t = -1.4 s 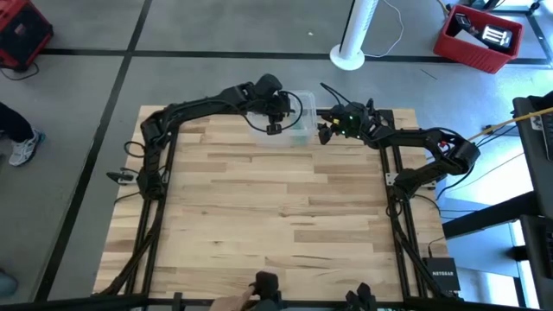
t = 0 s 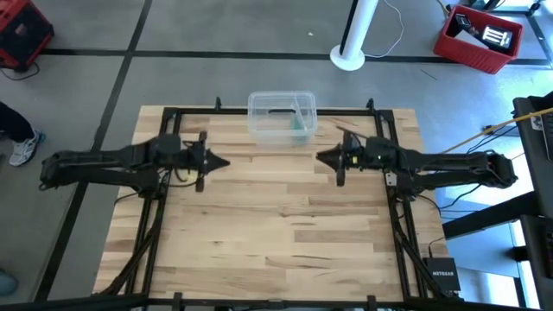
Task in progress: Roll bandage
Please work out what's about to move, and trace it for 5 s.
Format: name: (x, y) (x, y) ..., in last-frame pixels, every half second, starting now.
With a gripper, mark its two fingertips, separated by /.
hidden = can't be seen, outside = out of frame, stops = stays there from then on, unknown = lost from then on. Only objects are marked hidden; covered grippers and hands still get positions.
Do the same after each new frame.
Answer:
robot's left gripper: (231, 162)/(231, 163) (219, 170)/(219, 170) (210, 169)/(210, 169) (214, 171)/(214, 172) stops
robot's right gripper: (316, 155)/(317, 152) (332, 164)/(332, 164) (342, 165)/(342, 165) (342, 167)/(342, 167) (341, 164)/(341, 163) (343, 182)/(343, 181) (344, 179)/(344, 178) stops

